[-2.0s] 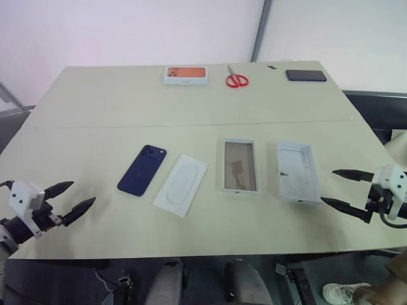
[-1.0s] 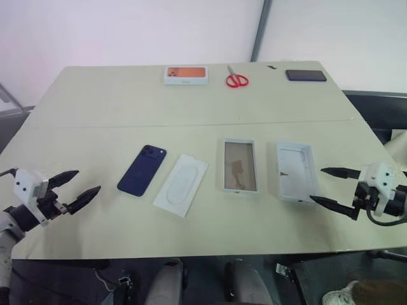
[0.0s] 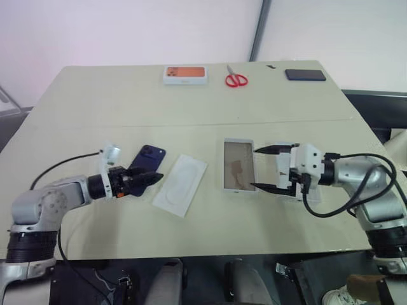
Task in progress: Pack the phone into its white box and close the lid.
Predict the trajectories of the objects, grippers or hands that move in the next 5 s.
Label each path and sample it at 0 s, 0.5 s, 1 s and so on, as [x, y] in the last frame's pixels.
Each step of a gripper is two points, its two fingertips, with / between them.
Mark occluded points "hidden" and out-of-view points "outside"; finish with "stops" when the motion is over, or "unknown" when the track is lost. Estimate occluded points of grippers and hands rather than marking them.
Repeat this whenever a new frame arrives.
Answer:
white insert tray: [181, 185] [181, 185] [181, 185] [181, 186] [180, 179] [182, 162] [183, 152] [193, 151] [204, 160] [211, 167] [217, 174]
white box base with brown interior: [240, 166] [240, 166] [240, 166] [240, 166] [240, 166] [240, 166] [228, 169] [212, 175] stops
left gripper: [151, 170]/[164, 175] [165, 183]/[171, 184] [170, 187]/[176, 184] [169, 189]/[174, 186] [167, 180]/[170, 179] [170, 167]/[172, 166] [171, 158]/[173, 157] [181, 157]/[183, 155] [191, 165]/[192, 164] [197, 170]/[200, 168] [192, 164]/[197, 162]
right gripper: [254, 151]/[250, 184] [248, 149]/[243, 182] [246, 148]/[241, 181] [245, 147]/[239, 180] [244, 150]/[238, 182] [231, 177]/[230, 199] [220, 189]/[217, 197] [205, 185]/[204, 203] [230, 165]/[226, 190] [244, 149]/[237, 178] [235, 149]/[229, 172]

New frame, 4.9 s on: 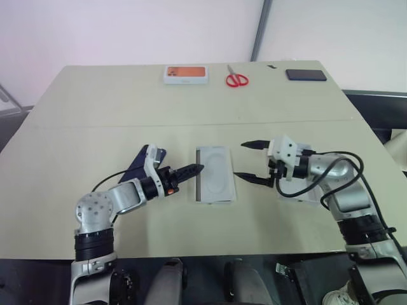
dark blue phone: [142, 170] [142, 170] [142, 170] [142, 170] [142, 170] [142, 170] [146, 174] [150, 178] [153, 178] [156, 177] [157, 175]
white insert tray: [217, 174] [217, 174] [215, 175] [207, 175] stops
white box base with brown interior: [212, 175] [212, 175] [212, 175] [207, 175] stops
left gripper: [200, 169]/[204, 166] [160, 142]/[170, 146] [144, 149]/[155, 159] [146, 173]/[162, 189] [126, 159]/[138, 169] [129, 165]/[135, 168] [134, 172]/[139, 172] [138, 178]/[144, 176] [142, 180]/[149, 177] [146, 178]/[153, 175] [146, 177]/[153, 173]
right gripper: [240, 145]/[233, 173] [215, 164]/[214, 166] [205, 175]/[204, 177] [198, 174]/[198, 176] [186, 154]/[186, 156] [165, 166]/[165, 169] [165, 170]/[165, 172] [165, 173]/[165, 176] [167, 174]/[167, 177] [170, 173]/[170, 175] [171, 172]/[171, 174]

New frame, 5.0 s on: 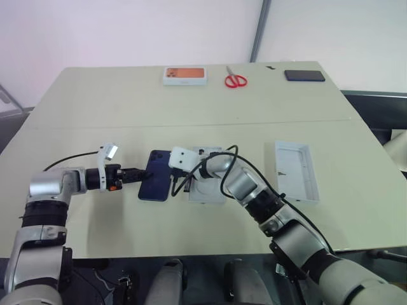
dark blue phone: [157, 175] [156, 176] [154, 177] [153, 177] [154, 178] [154, 180] [156, 177] [149, 168] [150, 172] [152, 178] [152, 180]
left gripper: [146, 177]/[153, 173] [150, 178]/[157, 174] [153, 178]/[161, 174] [155, 178]/[162, 173] [152, 180]/[157, 176] [150, 181]/[153, 179] [152, 180]/[155, 178] [145, 171]/[148, 169] [147, 174]/[149, 172] [149, 179]/[151, 178] [149, 182]/[151, 180]
right gripper: [171, 172]/[171, 174] [169, 173]/[169, 175] [167, 174]/[167, 176] [166, 175]/[166, 177] [166, 175]/[166, 177] [166, 175]/[166, 177] [166, 174]/[166, 177] [168, 161]/[165, 169] [187, 177]/[186, 195] [197, 187]/[196, 206] [198, 190]/[197, 202]

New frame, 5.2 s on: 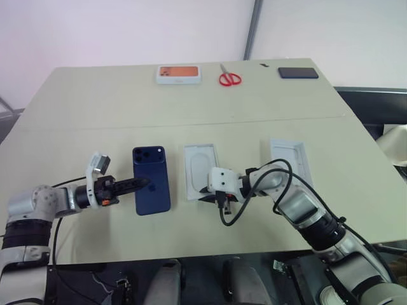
dark blue phone: [151, 180] [155, 178] [162, 175] [168, 170] [169, 169] [176, 169] [195, 170] [215, 172] [227, 175] stops
white insert tray: [202, 172] [214, 174] [227, 177] [227, 178] [228, 179] [228, 179] [228, 179] [228, 179] [228, 179] [228, 179] hidden
white box base with brown interior: [202, 172] [214, 175] [227, 178] stops
left gripper: [149, 182]/[151, 181] [153, 180]/[155, 179] [159, 176]/[161, 175] [164, 172]/[166, 171] [166, 171]/[168, 170] [172, 172]/[174, 171] [190, 172]/[192, 171] [210, 172]/[212, 170] [219, 168]/[223, 165] [214, 169]/[219, 166] [190, 157]/[198, 170]
right gripper: [199, 191]/[198, 200] [211, 194]/[209, 202] [222, 197]/[220, 211] [222, 182]/[220, 202] [218, 176]/[216, 184] [221, 169]/[220, 174] [237, 161]/[233, 176] [253, 159]/[245, 186] [251, 159]/[243, 187] [248, 158]/[241, 185] [239, 153]/[231, 181]

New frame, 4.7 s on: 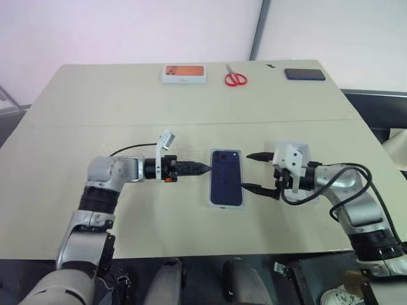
dark blue phone: [226, 178] [226, 178] [226, 178] [228, 178] [245, 179] [249, 180] [252, 182] stops
white box base with brown interior: [227, 179] [227, 179] [227, 179] [228, 179] [246, 180] [249, 182] [252, 183] stops
white box lid with blue phone picture: [297, 173] [297, 173] [297, 173] [297, 173] [297, 173] [301, 173] [306, 173] stops
left gripper: [207, 169]/[212, 168] [178, 149]/[189, 172] [194, 161]/[196, 165] [209, 176]/[210, 178] [226, 177]/[227, 179] [226, 173]/[226, 175] [225, 169]/[226, 171] [217, 162]/[218, 166] [202, 151]/[206, 158] [189, 143]/[196, 159] [181, 156]/[188, 179]
right gripper: [246, 156]/[239, 184] [234, 151]/[225, 179] [245, 161]/[244, 165] [246, 172]/[245, 173] [261, 174]/[261, 176] [267, 180]/[267, 182] [272, 185]/[272, 187] [275, 175]/[273, 180] [278, 156]/[272, 164] [281, 142]/[267, 159] [283, 154]/[273, 169]

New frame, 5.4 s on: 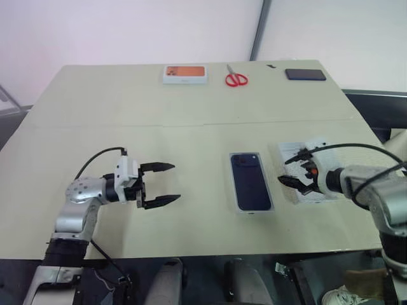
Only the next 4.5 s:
white box lid with blue phone picture: [308, 173] [308, 173] [307, 172] [300, 164] [280, 156] [252, 163] [225, 171] [220, 175] [233, 176] [244, 177]
left gripper: [176, 166]/[181, 196] [179, 172]/[184, 203] [181, 172]/[186, 203] [180, 167]/[187, 197] [182, 163]/[190, 188] [190, 165]/[195, 181] [197, 167]/[200, 174] [210, 169]/[212, 171] [223, 167]/[224, 169] [234, 166]/[235, 168]
right gripper: [284, 163]/[277, 177] [283, 172]/[277, 182] [285, 178]/[280, 181] [280, 169]/[277, 171] [262, 158]/[260, 160] [240, 166]/[238, 167] [219, 173]/[217, 174] [223, 171]/[219, 172] [252, 159]/[242, 162] [276, 146]/[261, 152]

